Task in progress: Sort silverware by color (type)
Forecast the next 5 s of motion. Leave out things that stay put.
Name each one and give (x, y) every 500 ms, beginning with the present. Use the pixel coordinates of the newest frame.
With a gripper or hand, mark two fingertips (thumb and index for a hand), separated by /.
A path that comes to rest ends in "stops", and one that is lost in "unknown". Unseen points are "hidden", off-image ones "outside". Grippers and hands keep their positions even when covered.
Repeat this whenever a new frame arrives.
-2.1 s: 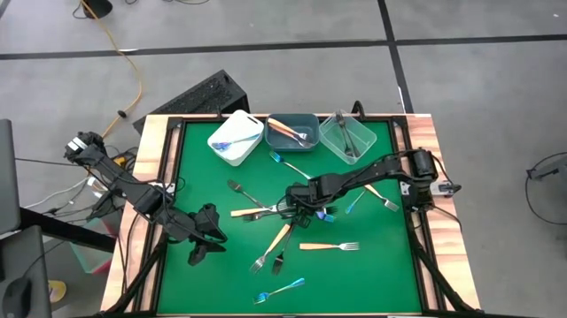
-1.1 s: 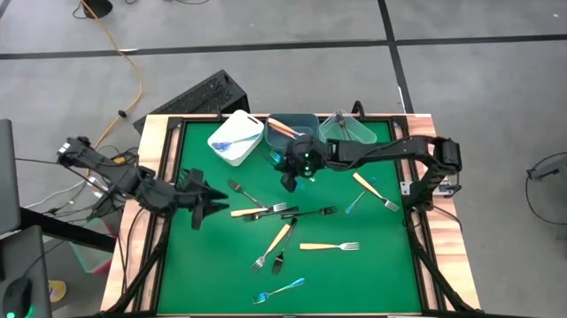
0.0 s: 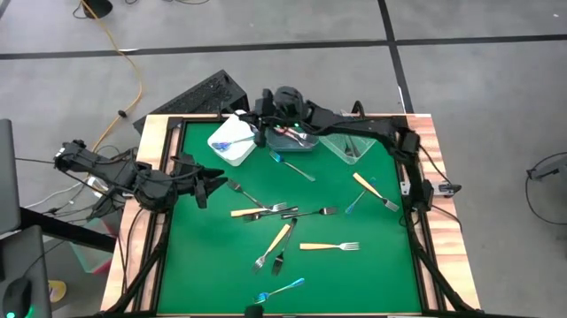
iridescent blue fork: (249, 121) (241, 123) (240, 123) (241, 122) (239, 126) (238, 129) (238, 130) (239, 131) (239, 130) (238, 130) (239, 136)
human hand: outside outside outside outside outside (249, 316)/(246, 309) (248, 315)/(245, 307) (251, 313)/(249, 303) (251, 311)/(248, 302) (252, 310)/(249, 299) (253, 307)/(251, 295)
robot's right gripper: (239, 118)/(239, 117) (223, 123)/(223, 122) (230, 119)/(231, 118) (234, 115)/(234, 115) (249, 117)/(249, 117) (235, 131)/(235, 130) (231, 132)/(231, 131) (233, 131)/(233, 131) (234, 130)/(234, 129) (234, 130)/(234, 128) (235, 130)/(235, 124)

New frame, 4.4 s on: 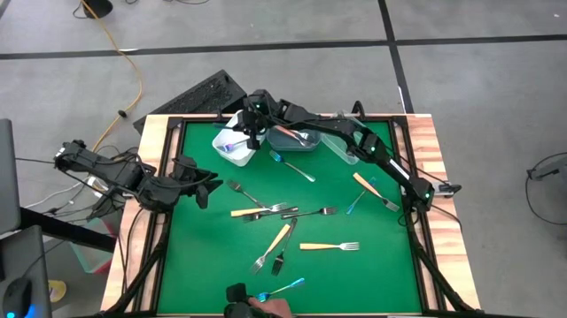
wooden-handled fork: (376, 192) (376, 192) (376, 192) (376, 192) (376, 192) (376, 192) (376, 192) (376, 192) (375, 192) (366, 194) (341, 201)
iridescent blue fork: (361, 194) (361, 194) (361, 194) (361, 194) (361, 194) (361, 194) (361, 194) (361, 194) (361, 194) (357, 196) (342, 201)
robot's right gripper: (234, 130)/(234, 128) (235, 130)/(235, 125) (233, 120)/(233, 112) (263, 88)/(266, 79) (324, 123)/(326, 116) (350, 163)/(355, 157) (371, 190)/(378, 186) (379, 184)/(388, 182) (385, 182)/(393, 181) (374, 191)/(381, 189) (330, 191)/(337, 188)

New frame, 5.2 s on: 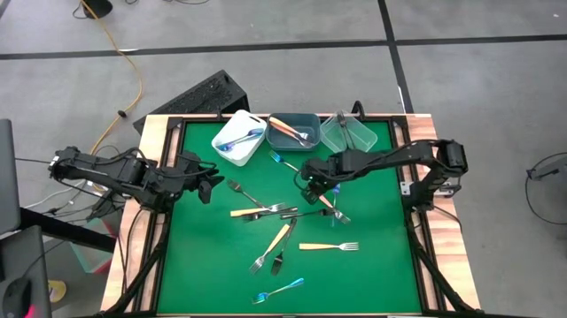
wooden-handled fork: (328, 204) (329, 204) (331, 204) (328, 203) (330, 201) (332, 200) (318, 193) (298, 176) (285, 144) (288, 120) (296, 120)
robot's left gripper: (219, 171)/(224, 176) (219, 173)/(224, 178) (219, 171)/(224, 176) (219, 171)/(224, 176) (219, 172)/(224, 176) (220, 173)/(225, 177) (220, 172)/(225, 177) (220, 170)/(225, 175) (218, 165)/(224, 169) (217, 162)/(223, 166) (215, 160)/(222, 163)
robot's right gripper: (313, 188)/(318, 182) (312, 204)/(317, 197) (319, 193)/(325, 183) (325, 205)/(331, 195) (324, 205)/(330, 195) (328, 199)/(329, 197) (314, 194)/(315, 192) (287, 175)/(288, 173) (272, 138)/(272, 136) (280, 113)/(280, 111) (290, 119)/(290, 117)

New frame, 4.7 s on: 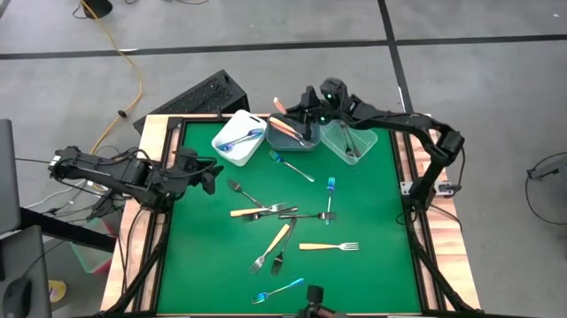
wooden-handled fork: (290, 118) (299, 121) (295, 127) (297, 129) (295, 134) stops
robot's right gripper: (284, 115)/(284, 113) (293, 119)/(294, 117) (290, 127)/(290, 125) (294, 132)/(295, 129) (294, 131)/(296, 126) (290, 127)/(293, 118) (299, 106)/(304, 96) (311, 138)/(315, 130) (309, 197)/(307, 184) (311, 222)/(310, 209) (312, 220)/(312, 208)

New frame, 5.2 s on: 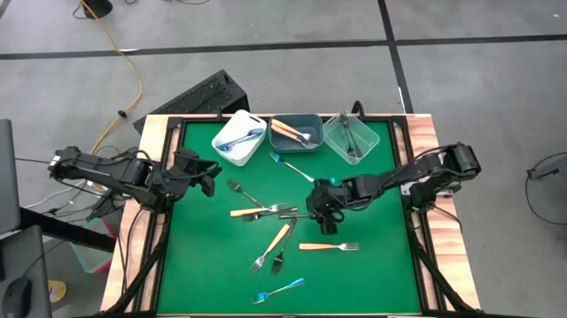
black fork: (308, 216) (308, 216) (308, 216) (308, 216) (308, 216) (308, 210) (304, 176) (320, 139) (335, 117) (346, 116) (344, 119)
robot's right gripper: (310, 219)/(309, 207) (308, 219)/(307, 207) (309, 225)/(308, 213) (311, 220)/(311, 217) (310, 219)/(310, 218) (309, 211)/(309, 210) (302, 178)/(302, 178) (317, 140)/(317, 140) (339, 122)/(339, 122) (346, 118)/(346, 118) (344, 120)/(344, 120)

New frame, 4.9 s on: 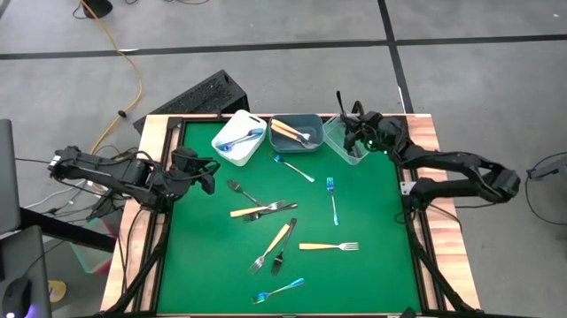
black fork: (344, 117) (347, 125) (348, 129) (348, 132) (347, 133) (347, 133) (345, 134) (344, 134) (343, 135) (340, 136) (338, 137)
robot's right gripper: (344, 120)/(344, 120) (347, 127)/(347, 127) (347, 132)/(347, 132) (347, 135)/(347, 135) (345, 135)/(347, 134) (341, 129)/(346, 128) (332, 134)/(338, 132) (335, 130)/(335, 130) (332, 134)/(332, 133) (323, 120)/(324, 120) (331, 119)/(331, 119)

